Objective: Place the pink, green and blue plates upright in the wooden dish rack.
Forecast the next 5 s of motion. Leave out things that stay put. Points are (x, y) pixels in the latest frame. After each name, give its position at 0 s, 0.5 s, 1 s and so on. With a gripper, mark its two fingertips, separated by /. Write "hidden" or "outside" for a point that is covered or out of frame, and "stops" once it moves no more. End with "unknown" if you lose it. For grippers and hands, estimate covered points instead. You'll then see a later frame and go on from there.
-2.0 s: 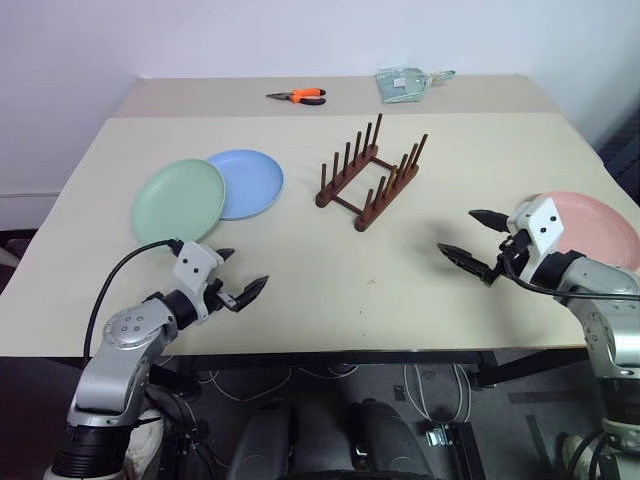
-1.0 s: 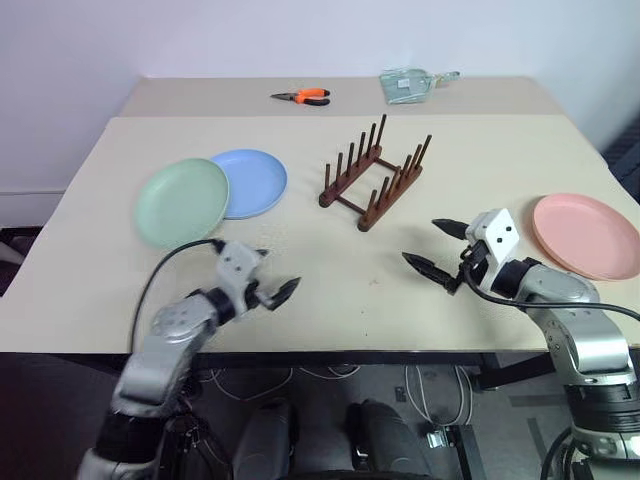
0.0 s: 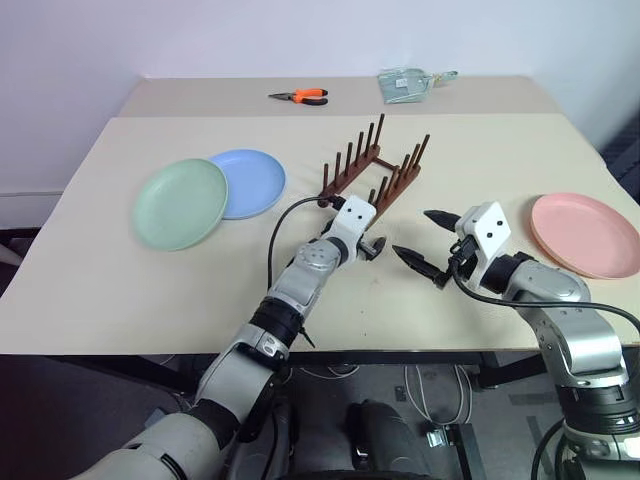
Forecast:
wooden dish rack: (371, 177) (377, 180) (417, 214) (413, 218) (413, 218) (403, 199) (404, 199) (406, 199) (412, 200) stops
pink plate: (585, 234) (585, 234) (585, 234) (585, 234) (585, 234) (574, 230) (576, 230) (579, 229) (539, 107) (486, 104) (481, 119)
left gripper: (338, 216)/(386, 238) (360, 224)/(372, 230) (367, 245)/(375, 259) (334, 249)/(340, 272) (378, 267)/(382, 276) (356, 240)/(361, 246) (371, 247)/(376, 255) (393, 256)/(397, 267) (367, 244)/(371, 254) (356, 237)/(360, 247) (357, 239)/(362, 249)
right gripper: (423, 212)/(392, 246) (428, 226)/(398, 261) (430, 272)/(409, 312) (451, 267)/(438, 286) (459, 262)/(455, 266) (449, 237)/(444, 243) (489, 238)/(482, 247) (540, 240)/(530, 252) (536, 120)/(526, 126) (503, 104)/(493, 108) (504, 110)/(494, 113)

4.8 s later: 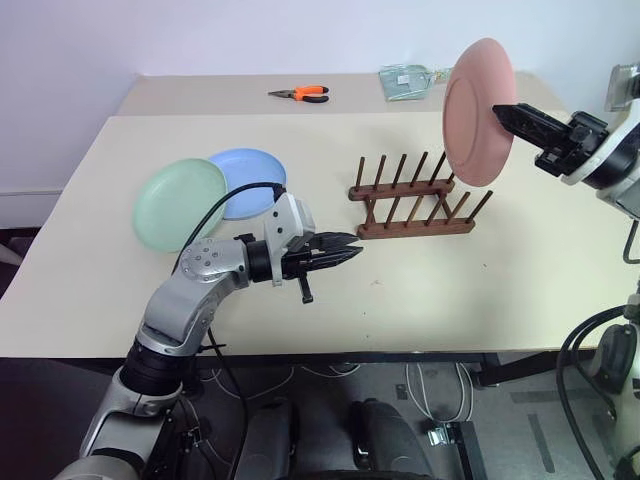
pink plate: (479, 112) (483, 130) (482, 148) (481, 162) stops
green plate: (180, 205) (180, 205) (180, 205) (180, 205) (178, 205) (187, 194) (196, 140) (279, 110) (329, 111) (373, 71) (444, 66)
left gripper: (359, 238)/(364, 248) (355, 241)/(360, 251) (346, 238)/(351, 248) (293, 213)/(310, 217) (177, 209)/(202, 200) (167, 238)/(178, 229) (165, 196)/(173, 188) (227, 160)/(234, 151) (262, 149)/(279, 143) (203, 124)/(235, 121) (308, 225)/(327, 249)
right gripper: (502, 104)/(492, 108) (507, 118)/(497, 121) (542, 76)/(525, 83) (519, 80)/(498, 103) (379, 194)/(368, 245) (358, 223)/(348, 274) (359, 209)/(344, 262) (348, 166)/(339, 219) (339, 160)/(341, 187) (383, 130)/(374, 140) (456, 85)/(443, 90)

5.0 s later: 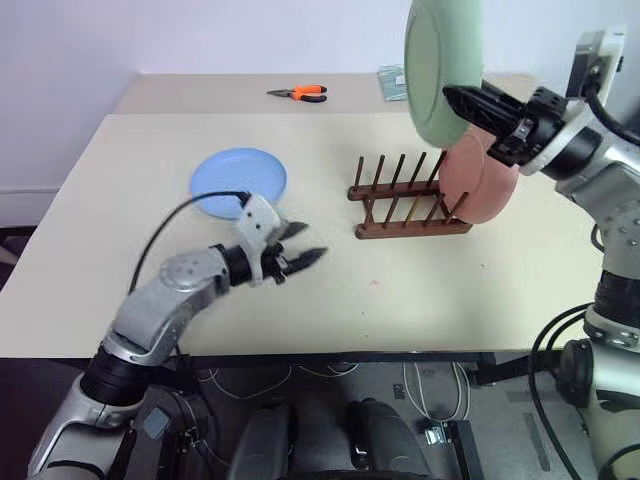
green plate: (444, 66) (441, 106) (430, 149) (431, 155) (427, 163) (425, 163) (431, 164) (434, 164) (434, 164) (427, 163) (425, 163)
blue plate: (238, 184) (232, 185) (232, 185) (232, 185) (232, 185) (232, 185) (247, 180) (282, 145) (315, 128) (330, 98) (359, 102)
left gripper: (308, 225)/(327, 249) (333, 244)/(348, 272) (326, 240)/(342, 267) (326, 238)/(343, 265) (328, 238)/(345, 265) (193, 184)/(234, 177) (208, 198)/(228, 192) (233, 173)/(240, 166) (243, 153)/(264, 151) (146, 112)/(175, 97) (224, 173)/(247, 177)
right gripper: (456, 85)/(443, 90) (455, 118)/(444, 122) (445, 126)/(431, 129) (455, 108)/(426, 124) (458, 100)/(427, 124) (443, 70)/(411, 130) (380, 148)/(359, 202) (345, 171)/(331, 223) (334, 169)/(337, 186) (339, 145)/(344, 156) (365, 129)/(361, 136)

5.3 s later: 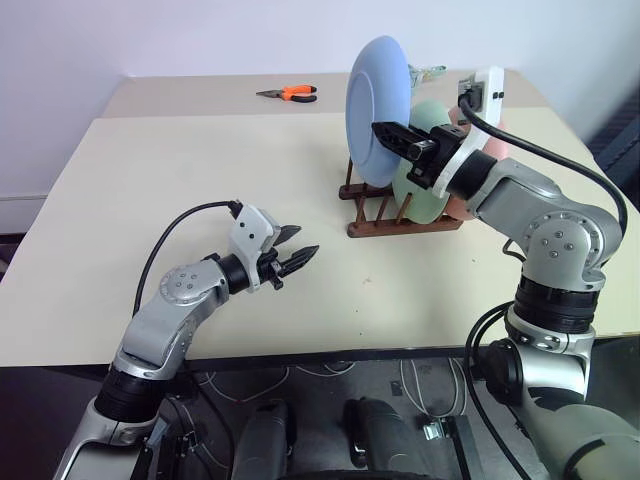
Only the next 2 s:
blue plate: (378, 111) (383, 137) (379, 165) stops
left gripper: (301, 227)/(319, 246) (302, 233)/(319, 252) (295, 230)/(312, 248) (264, 235)/(282, 252) (235, 250)/(253, 265)
right gripper: (383, 122)/(372, 125) (384, 131)/(373, 135) (420, 112)/(386, 133) (462, 139)/(431, 172) (473, 209)/(448, 238)

